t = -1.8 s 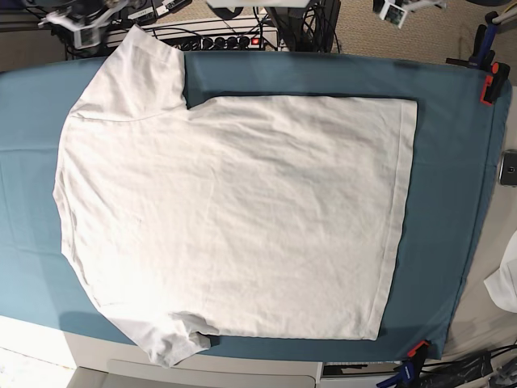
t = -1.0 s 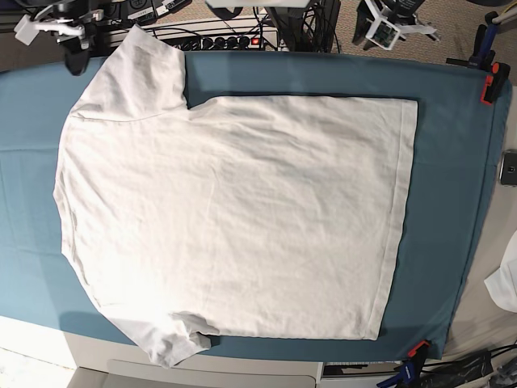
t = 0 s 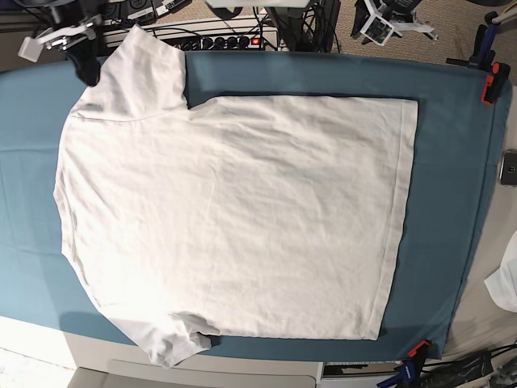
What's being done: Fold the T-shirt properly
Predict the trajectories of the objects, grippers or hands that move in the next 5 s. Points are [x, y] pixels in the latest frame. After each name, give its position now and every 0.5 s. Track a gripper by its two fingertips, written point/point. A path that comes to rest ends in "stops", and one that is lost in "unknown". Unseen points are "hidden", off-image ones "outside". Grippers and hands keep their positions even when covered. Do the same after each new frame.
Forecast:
robot's left gripper: [363, 43]/[356, 38] [363, 43]/[356, 38] [364, 41]/[357, 36] [368, 43]/[353, 33] [368, 47]/[353, 37] [449, 117]/[432, 112] [421, 106]/[409, 103] [417, 112]/[399, 109] [418, 122]/[403, 121] [439, 130]/[422, 129] [422, 120]/[407, 120]
robot's right gripper: [100, 79]/[100, 79] [103, 58]/[99, 51] [107, 71]/[103, 64] [104, 71]/[99, 64] [131, 84]/[125, 78] [136, 79]/[135, 78] stops

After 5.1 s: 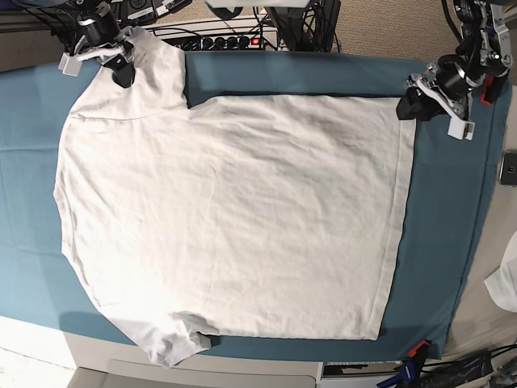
white T-shirt: [223, 207] [223, 206] [223, 191] [222, 165] [222, 145] [220, 156] [219, 174] [218, 181] stops
robot's left gripper: [419, 118]/[404, 117] [408, 108]/[406, 108] [405, 93]/[403, 93] [401, 55]/[398, 54] [399, 24]/[397, 23] [399, 75]/[397, 74] [410, 111]/[408, 110] [418, 137]/[416, 136] [456, 141]/[433, 138] [487, 150]/[464, 145] [487, 152]/[461, 144]
robot's right gripper: [136, 78]/[136, 78] [137, 78]/[137, 78] [129, 66]/[128, 66] [116, 26]/[116, 26] outside [93, 48]/[92, 48] [120, 135]/[119, 135] [103, 144]/[102, 144] [89, 142]/[70, 136] outside [48, 87]/[44, 76]

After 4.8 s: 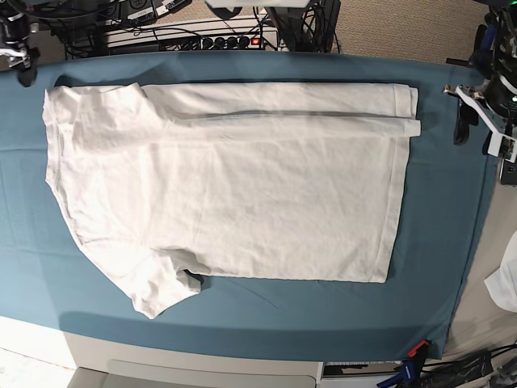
white T-shirt: [218, 183] [218, 183] [218, 183] [218, 183] [218, 183] [218, 183] [218, 183] [218, 183] [218, 183] [220, 174] [220, 164]
robot's left gripper: [485, 154]/[460, 146] [489, 150]/[463, 142] [492, 150]/[466, 143] [451, 103]/[430, 98] [412, 97]/[392, 93] [423, 100]/[402, 96] [420, 100]/[400, 97] [409, 97]/[407, 97] [410, 97]/[407, 97] [407, 82]/[405, 81] [413, 76]/[411, 75]
robot's right gripper: [36, 82]/[31, 69] [61, 102]/[55, 92] [59, 103]/[56, 97] [61, 100]/[60, 98] [61, 100]/[60, 98] [61, 100]/[60, 98] [61, 100]/[60, 98] [60, 100]/[59, 99] [61, 97]/[60, 96] [63, 73]/[63, 72] [52, 72]/[51, 71]

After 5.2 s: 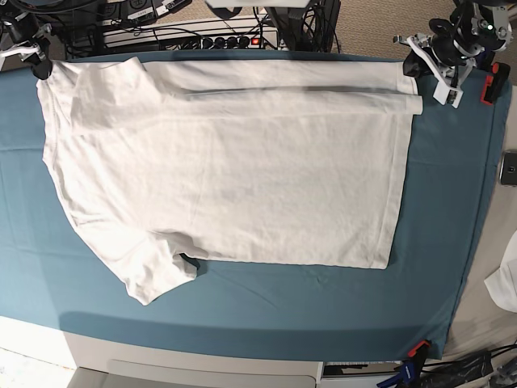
robot's left gripper: [414, 76]/[411, 75] [425, 79]/[409, 75] [459, 102]/[441, 96] [466, 191]/[447, 186] [469, 207]/[454, 209] [428, 227]/[414, 229] [392, 257]/[378, 259] [384, 257]/[373, 259] [377, 255]/[376, 255] stops
robot's right gripper: [52, 72]/[51, 71] [50, 74]/[45, 69] [13, 93]/[8, 87] [12, 150]/[6, 145] [98, 198]/[89, 197] [127, 207]/[118, 207] [127, 205]/[118, 205] [127, 206]/[117, 206] [77, 248]/[59, 244] [86, 225]/[72, 218] [92, 228]/[77, 222]

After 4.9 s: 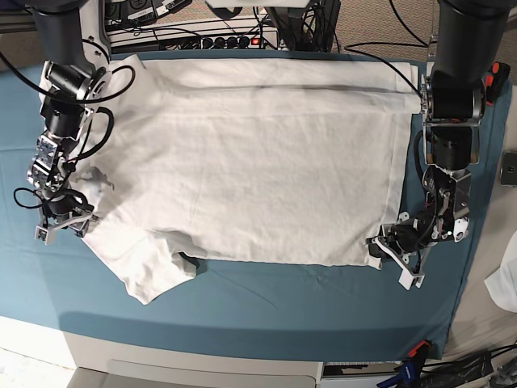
white T-shirt: [220, 163] [220, 162] [222, 158] [223, 146] [221, 134] [219, 127] [220, 124] stops
robot's left gripper: [374, 253]/[373, 253] [374, 253]/[373, 253] [383, 239]/[382, 239] [393, 221]/[392, 220] [390, 202]/[389, 202] [380, 166]/[379, 165] [407, 178]/[406, 177] [405, 158]/[404, 158] [411, 153]/[401, 149] [431, 184]/[420, 177] [434, 186]/[423, 179]
robot's right gripper: [90, 227]/[75, 220] [87, 222]/[85, 221] [91, 204]/[89, 203] [88, 185]/[86, 186] [63, 162]/[61, 162] [67, 150]/[65, 149] [66, 146]/[64, 146] [67, 144]/[64, 143] [71, 145]/[58, 144] [36, 188]/[25, 183] [99, 220]/[86, 218]

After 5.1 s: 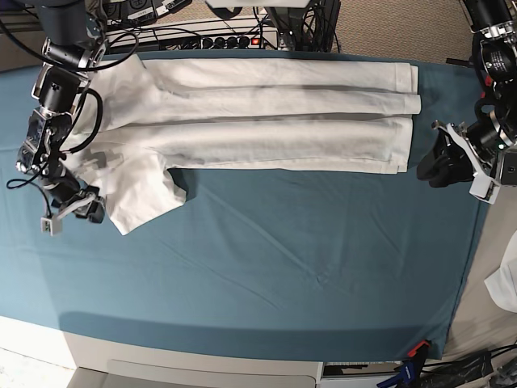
white T-shirt: [219, 121] [219, 121] [220, 121] [222, 118] [225, 116] stops
robot's left gripper: [434, 186]/[423, 179] [432, 186]/[420, 179] [432, 186]/[420, 179] [420, 185]/[409, 179] [421, 174]/[409, 168] [420, 173]/[409, 167] [421, 173]/[409, 167] [421, 173]/[409, 168] [421, 175]/[409, 169] [419, 175]/[407, 169] [416, 174]/[404, 169]
robot's right gripper: [105, 215]/[93, 213] [140, 219]/[129, 216] [139, 217]/[138, 217] [119, 208]/[117, 208] [130, 176]/[128, 177] [145, 127]/[143, 129] [148, 105]/[146, 106] [174, 104]/[160, 112] [124, 146]/[124, 146] [70, 140]/[70, 140] [125, 139]/[125, 139]

